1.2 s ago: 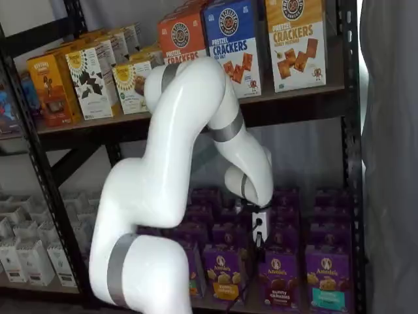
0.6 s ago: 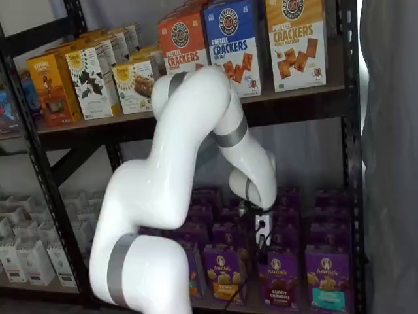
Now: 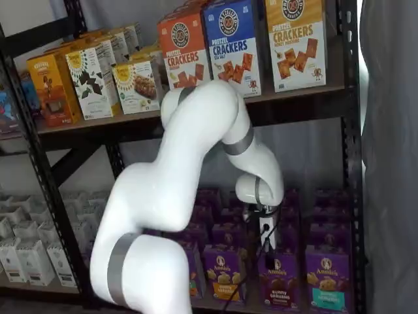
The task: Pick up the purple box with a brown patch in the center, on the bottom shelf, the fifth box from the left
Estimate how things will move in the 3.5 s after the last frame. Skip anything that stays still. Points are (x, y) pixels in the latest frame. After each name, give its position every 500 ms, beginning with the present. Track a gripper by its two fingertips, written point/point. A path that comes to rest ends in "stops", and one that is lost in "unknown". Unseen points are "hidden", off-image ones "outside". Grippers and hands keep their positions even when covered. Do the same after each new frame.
purple Annie's box with brown patch: (279, 279) (279, 279) (279, 279) (279, 279) (279, 279) (279, 279) (276, 280) (271, 283)
gripper: (270, 265)/(273, 245) (270, 270)/(272, 249) (270, 273)/(272, 251) (270, 271)/(271, 255) (270, 269)/(271, 256) (270, 268)/(271, 258) (269, 267)/(270, 259) (263, 270)/(264, 262)

